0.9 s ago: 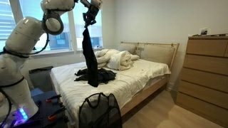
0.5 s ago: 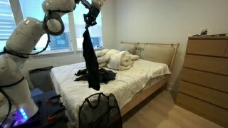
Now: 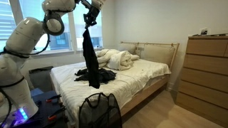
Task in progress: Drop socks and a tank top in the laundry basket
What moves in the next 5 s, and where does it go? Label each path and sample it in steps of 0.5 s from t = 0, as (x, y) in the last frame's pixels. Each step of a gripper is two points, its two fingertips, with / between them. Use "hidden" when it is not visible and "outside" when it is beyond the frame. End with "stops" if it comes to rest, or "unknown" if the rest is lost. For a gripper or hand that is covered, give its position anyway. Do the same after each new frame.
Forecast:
black tank top: (92, 60) (101, 61) (111, 62) (111, 69) (107, 71) (101, 68) (94, 65) hidden hidden hidden hidden
gripper: (86, 29)/(86, 29) (91, 31)/(91, 31) (108, 33)/(109, 33) (112, 33)/(112, 33) (96, 30)/(96, 30) (92, 28)/(92, 28) (91, 27)/(91, 27) (89, 24)/(92, 28) (87, 19)/(95, 28) (88, 24)/(97, 29) (99, 23)/(105, 23)

